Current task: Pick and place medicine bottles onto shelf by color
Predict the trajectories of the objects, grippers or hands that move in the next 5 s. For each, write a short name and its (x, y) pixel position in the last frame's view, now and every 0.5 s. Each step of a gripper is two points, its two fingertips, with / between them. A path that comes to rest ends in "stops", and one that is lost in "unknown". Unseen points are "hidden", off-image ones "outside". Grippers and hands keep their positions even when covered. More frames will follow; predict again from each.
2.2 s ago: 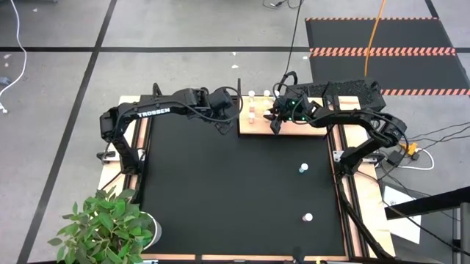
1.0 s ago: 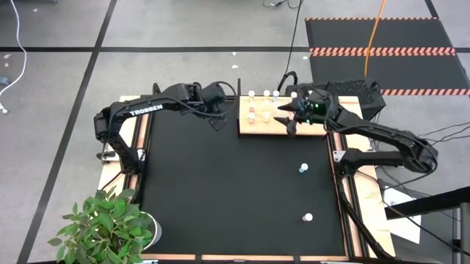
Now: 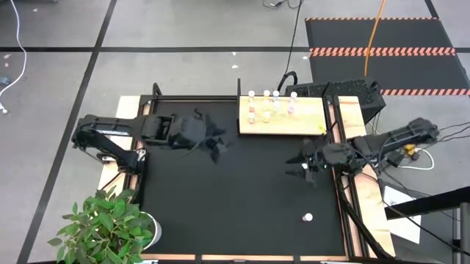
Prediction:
left gripper: (226, 131)/(227, 145) (232, 193)/(226, 207) (240, 191)/(235, 205) (248, 184)/(244, 198) (253, 177)/(253, 190) (256, 172)/(259, 185) (254, 174)/(258, 187) (256, 146)/(259, 159) (258, 118)/(260, 130) (253, 114)/(257, 126) (252, 113)/(256, 125)
right gripper: (286, 162)/(285, 172) (277, 194)/(278, 205) (288, 185)/(289, 197) (300, 174)/(302, 186) (300, 165)/(300, 178) (300, 160)/(297, 173) (299, 163)/(297, 172) (288, 137)/(286, 144) (276, 111)/(275, 117) stops

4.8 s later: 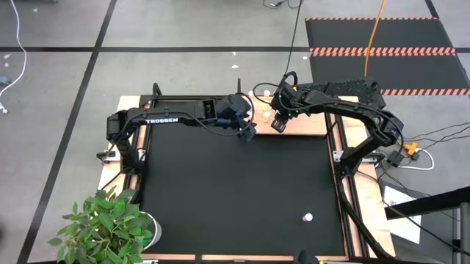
left gripper: (252, 113)/(256, 125) (252, 113)/(256, 125) (252, 118)/(256, 130) (258, 130)/(261, 143) (272, 154)/(272, 168) (287, 175)/(284, 191) (295, 191)/(290, 208) (301, 204)/(294, 219) (305, 211)/(299, 225) (307, 213)/(302, 224) (310, 206)/(306, 215)
right gripper: (278, 113)/(275, 119) (278, 112)/(275, 120) (284, 111)/(280, 122) (289, 122)/(285, 134) (292, 151)/(289, 163) (307, 170)/(305, 181) (320, 180)/(320, 192) (322, 186)/(324, 198) (322, 188)/(325, 200) (322, 188)/(325, 201) (322, 184)/(326, 197)

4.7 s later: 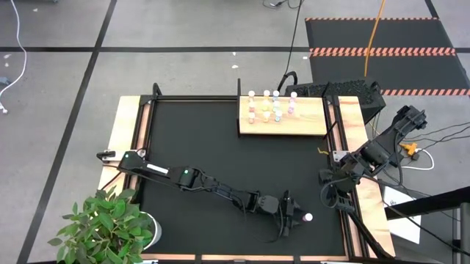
pink medicine bottle with white cap: (308, 217) (312, 205) (317, 192) (321, 179) (323, 169) (323, 171) (323, 172) (323, 172) (324, 172) (320, 166) (299, 136)
left gripper: (308, 213)/(303, 223) (312, 202)/(309, 210) (316, 190)/(314, 197) (320, 177)/(319, 183) (321, 167)/(320, 174) (321, 169)/(320, 175) (321, 170)/(320, 176) (321, 170)/(320, 177) (321, 169)/(318, 179) (311, 165)/(309, 178) (267, 117)/(265, 131)
right gripper: (322, 188)/(325, 201) (321, 181)/(326, 194) (321, 174)/(327, 187) (321, 167)/(328, 180) (319, 162)/(327, 176) (319, 164)/(326, 177) (320, 167)/(325, 176) (321, 170)/(325, 176) (321, 170)/(325, 176) (318, 163)/(321, 170) (298, 133)/(298, 141)

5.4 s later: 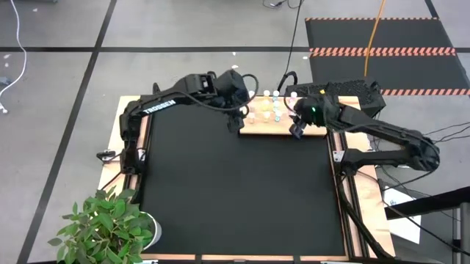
left gripper: (248, 103)/(246, 116) (233, 117)/(230, 130) (226, 113)/(225, 126) (228, 110)/(228, 123) (228, 101)/(228, 113) (225, 107)/(225, 115) (218, 130)/(218, 132) (209, 136)/(209, 137) (200, 141)/(200, 142) (193, 147)/(193, 148) (192, 149)/(192, 150)
right gripper: (292, 112)/(289, 117) (293, 113)/(290, 118) (293, 114)/(290, 119) (294, 112)/(290, 119) (297, 107)/(291, 115) (297, 112)/(292, 119) (295, 131)/(295, 133) (298, 136)/(298, 138) (301, 141)/(301, 142) (303, 150)/(303, 151) (305, 169)/(305, 170)

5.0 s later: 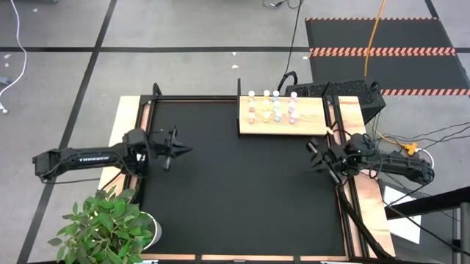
right gripper: (305, 169)/(305, 170) (299, 168)/(299, 169) (298, 159)/(298, 161) (297, 150)/(297, 152) stops

